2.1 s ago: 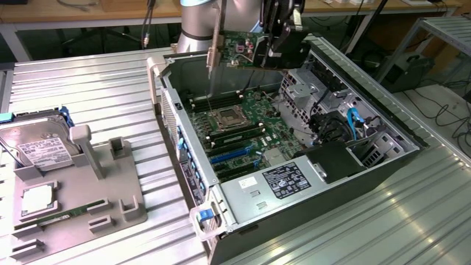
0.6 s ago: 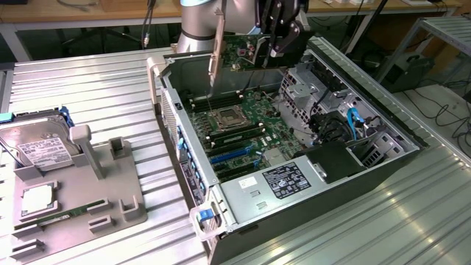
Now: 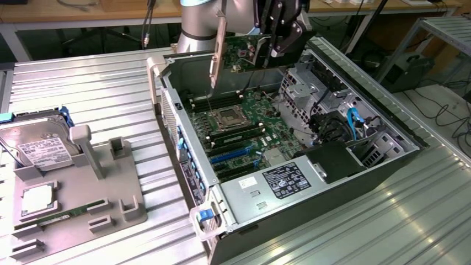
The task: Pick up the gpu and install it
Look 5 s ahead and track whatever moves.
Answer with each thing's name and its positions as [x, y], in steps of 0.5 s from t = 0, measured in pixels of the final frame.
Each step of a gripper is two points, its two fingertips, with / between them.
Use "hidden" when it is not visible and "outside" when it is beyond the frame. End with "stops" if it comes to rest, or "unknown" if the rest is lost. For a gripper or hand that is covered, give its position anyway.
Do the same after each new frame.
green graphics card with metal bracket: [257, 52] [256, 53] [256, 53] [256, 54] [256, 57] [255, 59] [255, 60] [255, 61] stops
gripper: [263, 59]/[269, 65] [263, 59]/[269, 65] [263, 59]/[269, 65] [263, 60]/[269, 66] [262, 63]/[268, 70] [261, 67]/[267, 73] [261, 68]/[267, 74] [261, 68]/[266, 75] stops

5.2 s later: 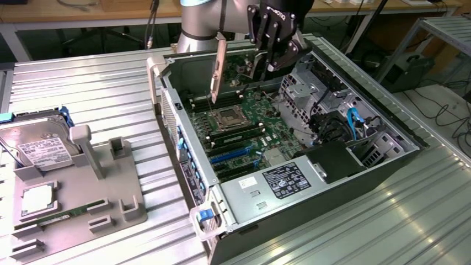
green graphics card with metal bracket: [254, 65] [254, 65] [254, 66] [253, 67] [253, 69] [252, 71] [252, 73] [252, 74] stops
gripper: [260, 72]/[265, 78] [259, 73]/[265, 79] [259, 73]/[265, 80] [259, 74]/[265, 81] [259, 75]/[264, 82] [258, 77]/[264, 83] [258, 79]/[263, 85] [257, 81]/[263, 87] stops

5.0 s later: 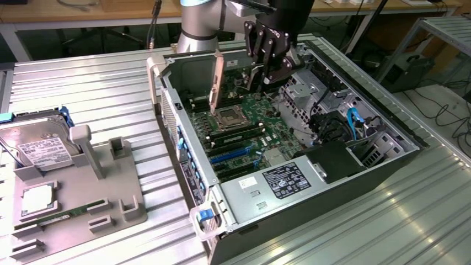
green graphics card with metal bracket: [251, 78] [251, 80] [251, 81] [250, 83] [250, 84] [249, 86] [248, 90] [247, 93] [246, 96] [244, 98] [242, 100]
gripper: [256, 84]/[262, 90] [256, 85]/[261, 91] [256, 86]/[261, 92] [256, 87]/[261, 93] [255, 88]/[260, 94] [255, 91]/[260, 97] [253, 95]/[258, 101] [253, 98]/[258, 104] [253, 101]/[257, 107] [249, 103]/[253, 109] [248, 105]/[252, 111]

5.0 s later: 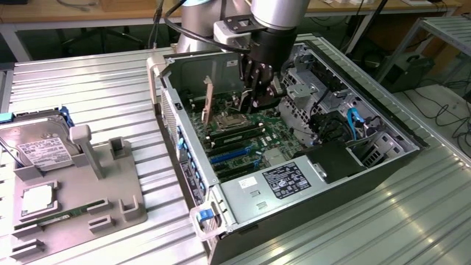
green graphics card with metal bracket: [242, 100] [242, 102] [242, 105] [241, 108] [241, 110] [240, 115] [240, 119] [237, 124] [236, 127] [235, 130] [232, 134]
gripper: [248, 105]/[252, 111] [248, 107]/[252, 114] [249, 108]/[253, 115] [248, 112]/[252, 118] [247, 115]/[250, 121] [245, 119]/[249, 125] [245, 124]/[249, 131] [242, 128]/[246, 134] [242, 130]/[246, 136] [241, 132]/[244, 138] [238, 135]/[242, 142]

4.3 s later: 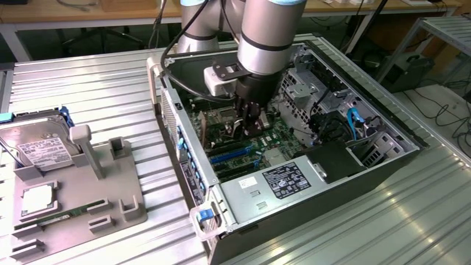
green graphics card with metal bracket: [235, 129] [233, 132] [231, 136] [229, 139] [227, 142] [227, 144] stops
gripper: [241, 131]/[245, 137] [240, 134]/[243, 140] [238, 138]/[242, 144] [235, 141]/[239, 147] [233, 143]/[237, 149] [232, 145]/[236, 151] [232, 145]/[235, 152] [232, 145]/[236, 152] stops

